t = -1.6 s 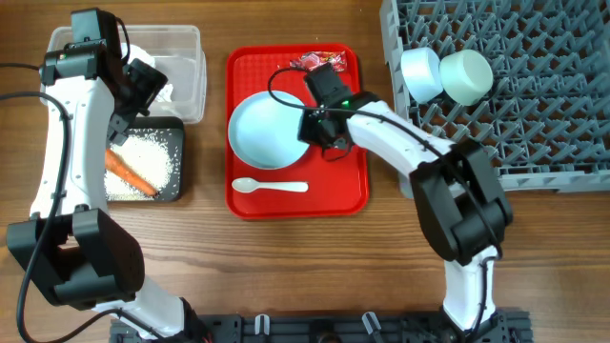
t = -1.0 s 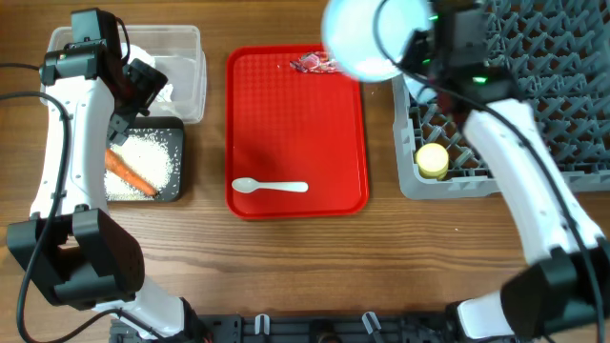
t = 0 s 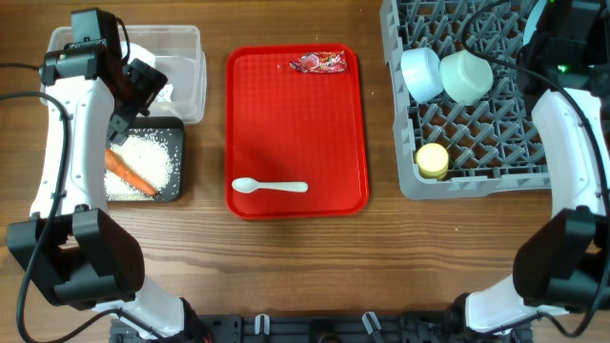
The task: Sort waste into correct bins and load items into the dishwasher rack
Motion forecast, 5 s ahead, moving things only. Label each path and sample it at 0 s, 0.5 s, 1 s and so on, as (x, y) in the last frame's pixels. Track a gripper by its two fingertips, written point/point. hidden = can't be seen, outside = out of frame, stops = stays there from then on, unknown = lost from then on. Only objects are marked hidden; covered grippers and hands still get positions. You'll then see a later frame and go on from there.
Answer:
light blue plate: (547, 36) (536, 49) (536, 57) (536, 65) (536, 71) stops
white plastic spoon: (270, 186) (270, 186) (270, 186) (270, 186) (270, 186) (270, 186) (270, 186) (270, 186) (270, 187) (270, 187) (282, 162)
robot's right gripper: (602, 32)/(603, 32) (574, 45)/(596, 39) (570, 21)/outside (348, 57)/(397, 52) (300, 63)/(345, 59) (291, 68)/(332, 68) (271, 145)/(310, 134) (263, 194)/(284, 171) (271, 187)/(278, 179) (275, 195)/(283, 182) (293, 173)/(294, 172)

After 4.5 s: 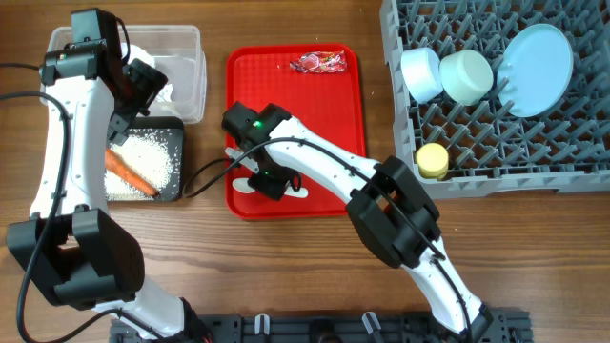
white plastic spoon: (270, 189) (280, 164) (340, 124) (468, 84) (527, 134) (524, 173) stops
robot's left gripper: (126, 130)/(155, 90) (126, 130)/(155, 90) (126, 130)/(155, 90) (126, 130)/(155, 90) (126, 130)/(155, 90) (126, 130)/(155, 90) (126, 130)/(155, 90) (131, 129)/(159, 89) (182, 77)/(212, 51) (279, 41)/(326, 28) (296, 52)/(337, 44)
robot's right gripper: (274, 196)/(283, 183) (291, 174)/(292, 173) (317, 124)/(319, 124) (479, 92)/(481, 93) (528, 125)/(530, 129) (512, 133)/(519, 161) (493, 80)/(536, 113) (480, 67)/(532, 92) (482, 70)/(535, 94) (481, 80)/(535, 103) (481, 83)/(534, 106)

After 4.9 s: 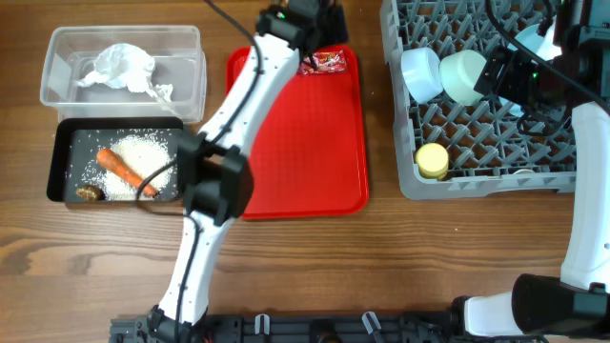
red candy wrapper: (318, 63) (328, 71) (321, 91) (306, 103) (205, 59) (144, 62) (135, 75) (136, 89) stops
robot's left gripper: (294, 40)/(337, 30) (303, 64)/(340, 58) (310, 80)/(312, 80) (296, 95)/(296, 95) (177, 33)/(177, 33) (106, 57)/(107, 56) (98, 78)/(133, 48) (116, 69)/(156, 41) (156, 75)/(206, 50) (203, 79)/(256, 59) (205, 74)/(258, 54)
robot's right gripper: (481, 81)/(535, 105) (480, 86)/(534, 109) (480, 85)/(534, 108) (480, 85)/(534, 108) (480, 85)/(534, 108) (480, 85)/(534, 108) (480, 85)/(534, 108) (475, 77)/(527, 100) (460, 69)/(515, 83) (479, 68)/(545, 72) (469, 99)/(533, 104)

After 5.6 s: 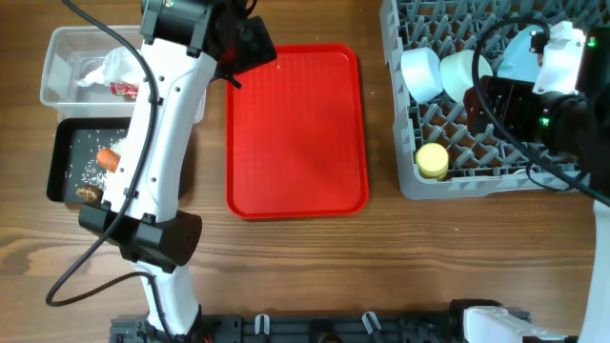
robot's left gripper: (205, 74)/(258, 54) (205, 74)/(258, 54) (206, 73)/(258, 53) (206, 73)/(258, 53) (206, 73)/(258, 53) (200, 60)/(255, 44) outside (164, 102)/(216, 97) (161, 177)/(208, 174) (162, 183)/(209, 180) (162, 183)/(208, 180)
robot's right gripper: (465, 95)/(527, 102) (456, 82)/(517, 82) (431, 167)/(479, 165) (430, 175)/(476, 173) stops

